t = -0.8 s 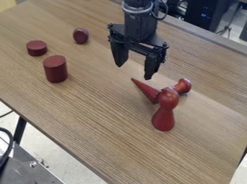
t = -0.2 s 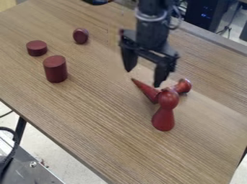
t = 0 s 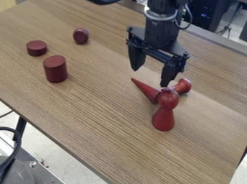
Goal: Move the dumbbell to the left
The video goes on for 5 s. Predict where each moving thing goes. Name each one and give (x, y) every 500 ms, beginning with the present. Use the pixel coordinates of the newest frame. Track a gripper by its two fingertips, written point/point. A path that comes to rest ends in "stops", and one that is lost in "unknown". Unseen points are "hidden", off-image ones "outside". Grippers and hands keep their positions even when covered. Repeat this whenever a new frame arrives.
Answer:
red wooden pawn with ball head: (165, 110) (165, 110) (165, 110) (165, 110) (165, 110) (160, 107) (157, 86) (145, 58) (132, 30) (115, 24) (108, 34)
black robot gripper: (135, 70)/(163, 86) (138, 79)/(168, 96) (142, 89)/(171, 106) (148, 98)/(176, 114) (153, 102)/(179, 116) (153, 102)/(173, 112) (148, 78)/(170, 88) (136, 53)/(156, 60) (124, 28)/(143, 32) (107, 22)/(127, 25) (100, 33)/(119, 34)

